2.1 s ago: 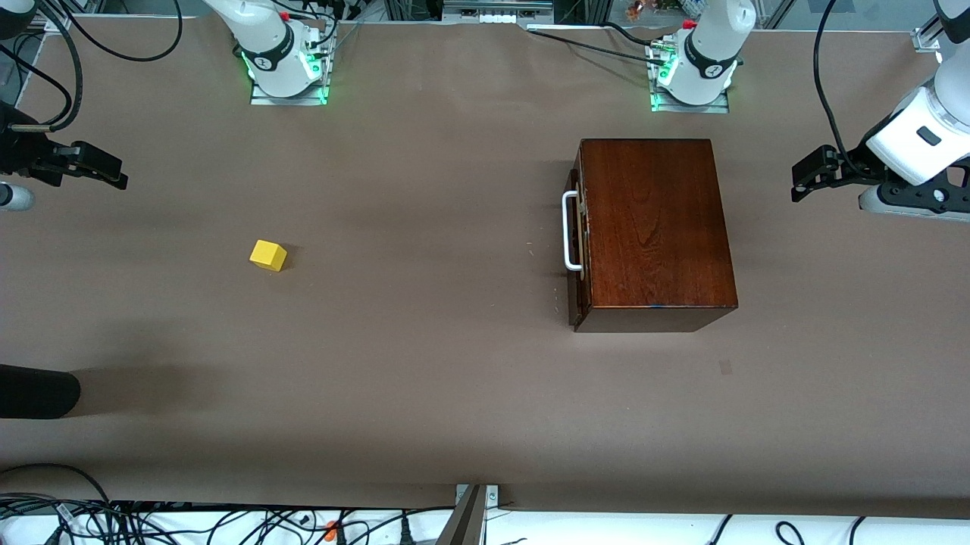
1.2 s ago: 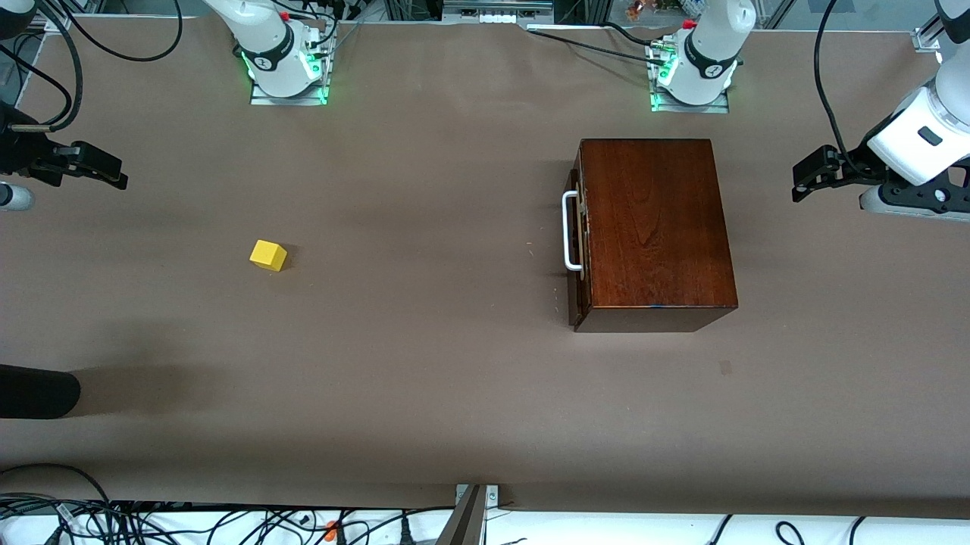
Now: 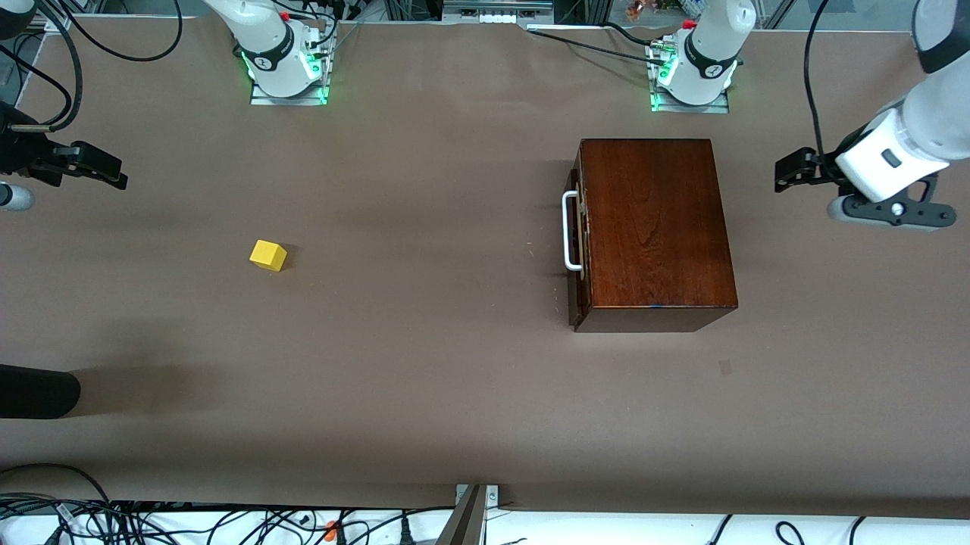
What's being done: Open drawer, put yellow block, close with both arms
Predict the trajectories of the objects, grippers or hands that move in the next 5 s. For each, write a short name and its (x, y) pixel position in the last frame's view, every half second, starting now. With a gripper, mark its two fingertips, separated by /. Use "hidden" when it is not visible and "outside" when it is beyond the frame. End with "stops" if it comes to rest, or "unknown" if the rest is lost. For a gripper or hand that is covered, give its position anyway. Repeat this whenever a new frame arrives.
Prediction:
wooden drawer with white handle: (640, 232) (640, 232) (640, 232) (640, 232) (640, 232) (640, 232) (637, 232) (630, 232) (622, 232) (613, 232) (601, 232)
robot's left gripper: (777, 186)/(835, 193) (667, 206)/(721, 213) (561, 208)/(612, 209) (531, 220)/(575, 216) (526, 228)/(569, 225) (530, 236)/(572, 232) (527, 240)/(568, 236) (519, 244)/(561, 240) (516, 244)/(557, 240) (488, 242)/(529, 240) (481, 241)/(523, 240)

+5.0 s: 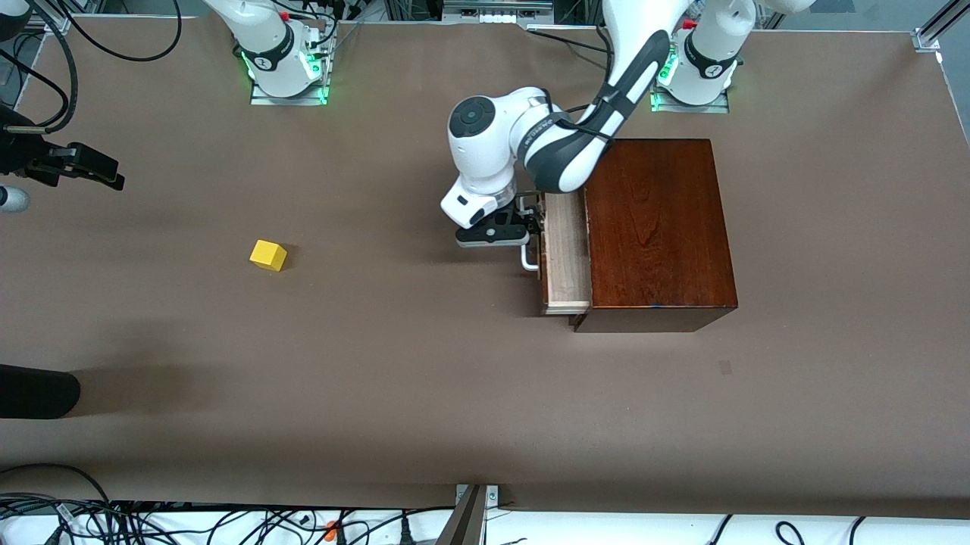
yellow block: (268, 256) (268, 256) (268, 256) (268, 256) (268, 256) (268, 256) (268, 256) (268, 256) (266, 254) (251, 237) (236, 221)
robot's left gripper: (482, 241)/(524, 240) (474, 240)/(516, 238) (483, 232)/(525, 227) (505, 222)/(552, 218) (612, 236)/(667, 244) (733, 217)/(789, 235) (773, 201)/(830, 216) (767, 193)/(823, 207) stops
robot's right gripper: (59, 180)/(119, 184) (60, 180)/(119, 184) (59, 181)/(119, 184) (59, 180)/(119, 184) (67, 185)/(127, 188) (124, 183)/(182, 188) (179, 211)/(225, 222) (228, 242)/(265, 254) (248, 254)/(283, 266) (256, 258)/(279, 266) (228, 249)/(251, 257)

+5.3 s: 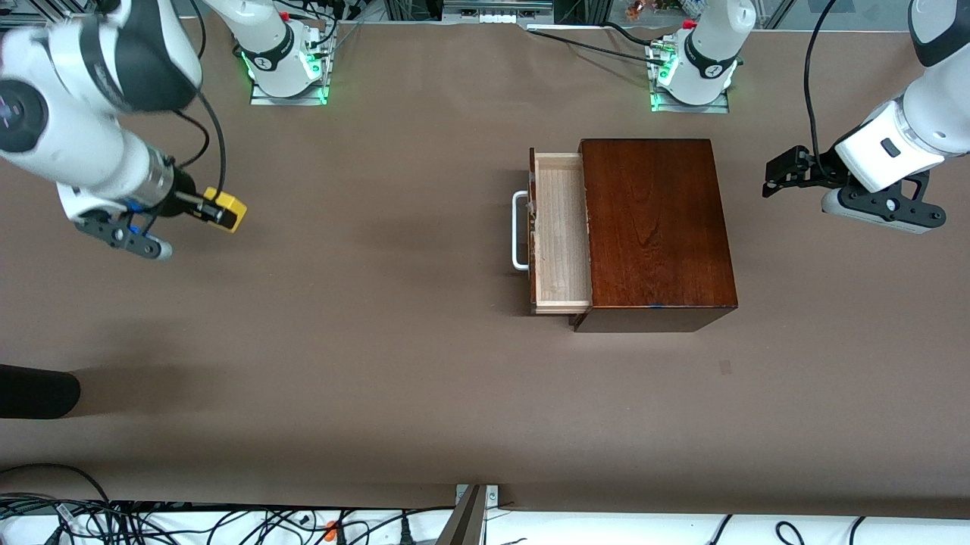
yellow block: (226, 210) (342, 192) (465, 178) (542, 178) (556, 196) (558, 206) stops
robot's left gripper: (766, 192)/(822, 205) (766, 192)/(821, 205) (765, 191)/(821, 205) (765, 190)/(820, 204) (765, 189)/(820, 203) (763, 188)/(818, 202) (762, 188)/(817, 202) (746, 169)/(800, 185) (637, 173)/(676, 210) (530, 188)/(541, 236) (494, 193)/(490, 235)
robot's right gripper: (204, 210)/(230, 221) (307, 181)/(327, 202) (458, 169)/(466, 196) (537, 168)/(541, 194) (546, 190)/(549, 214) (551, 200)/(553, 224) (544, 183)/(546, 226) (413, 178)/(432, 227) (228, 198)/(272, 231) (113, 207)/(170, 218) (66, 198)/(125, 201)

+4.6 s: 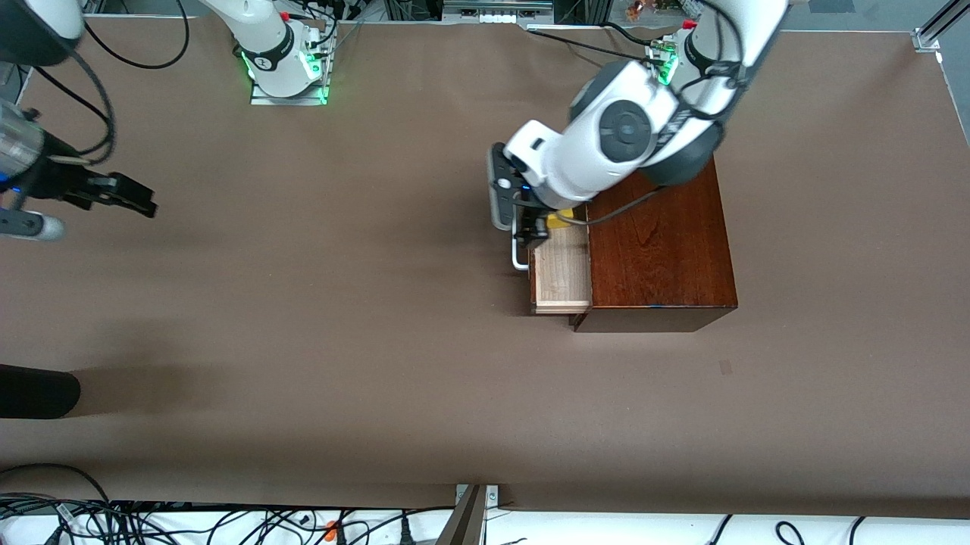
wooden drawer with white handle: (593, 232) (593, 232) (593, 232) (609, 232) (626, 232) (634, 232) stops
robot's left gripper: (512, 189)/(517, 236) (494, 199)/(488, 240) (507, 207)/(500, 246) (517, 206)/(512, 247) (538, 208)/(535, 250) (551, 213)/(549, 255) (558, 212)/(557, 254) (560, 212)/(559, 254) (578, 182)/(595, 228) (695, 210)/(733, 253) (770, 213)/(823, 248)
robot's right gripper: (93, 204)/(150, 211) (64, 197)/(123, 201) (57, 193)/(117, 197) stops

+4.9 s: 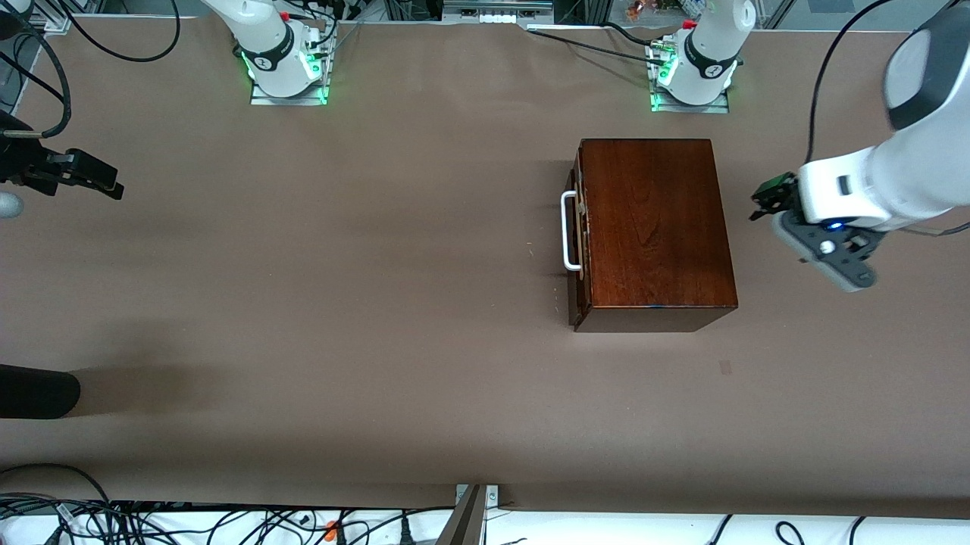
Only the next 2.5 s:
robot's left gripper: (760, 216)/(808, 254) (795, 188)/(861, 194) (821, 178)/(884, 179) (816, 181)/(879, 181) (812, 189)/(874, 189) (808, 195)/(869, 195)

